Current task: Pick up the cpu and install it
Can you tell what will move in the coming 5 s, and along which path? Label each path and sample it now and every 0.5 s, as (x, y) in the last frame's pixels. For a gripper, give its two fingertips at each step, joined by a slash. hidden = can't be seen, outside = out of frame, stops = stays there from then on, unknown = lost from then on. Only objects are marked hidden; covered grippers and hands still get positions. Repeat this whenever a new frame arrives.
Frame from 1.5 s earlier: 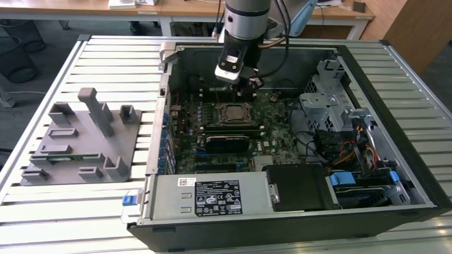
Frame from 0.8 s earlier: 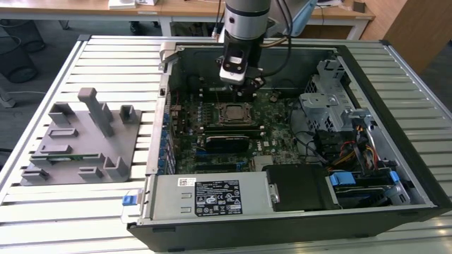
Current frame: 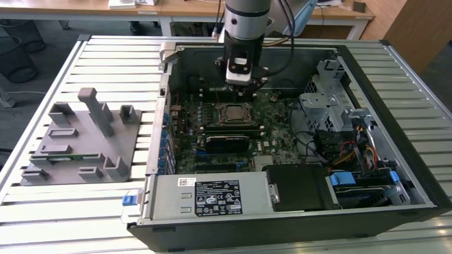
gripper: (236, 104)/(236, 104) (236, 104)/(236, 104) (236, 104)/(235, 104) (236, 105)/(235, 105) (236, 105)/(235, 105) (235, 105)/(235, 105) (235, 106)/(235, 106) (233, 106)/(233, 106) (227, 106)/(227, 106) (220, 106)/(220, 106) (215, 106)/(215, 106)

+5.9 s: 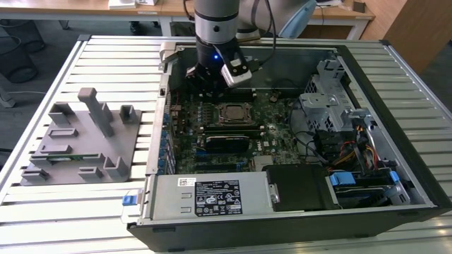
metal CPU socket lever: (218, 97) (218, 97) (218, 97) (218, 97) (218, 97) (218, 97) (218, 97) (218, 97) (220, 96) (226, 97) (230, 97)
gripper: (214, 106)/(214, 106) (213, 105)/(213, 105) (213, 102)/(212, 102) (211, 101)/(210, 101) (210, 99)/(210, 99) (210, 97)/(210, 97) (210, 94)/(209, 94) (210, 94)/(210, 94) (214, 94)/(214, 94) (220, 94)/(219, 94) (220, 95)/(219, 95)

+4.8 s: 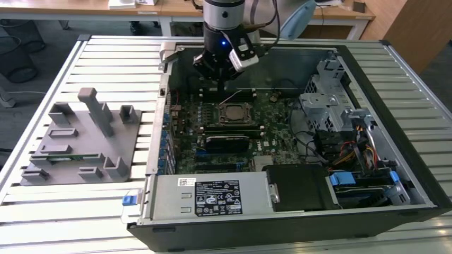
gripper: (220, 94)/(219, 94) (220, 95)/(219, 95) (220, 96)/(220, 96) (225, 96)/(224, 96) (228, 97)/(228, 97) (229, 98)/(229, 98) (232, 98)/(232, 98) (233, 98)/(233, 98) (234, 99)/(234, 99) stops

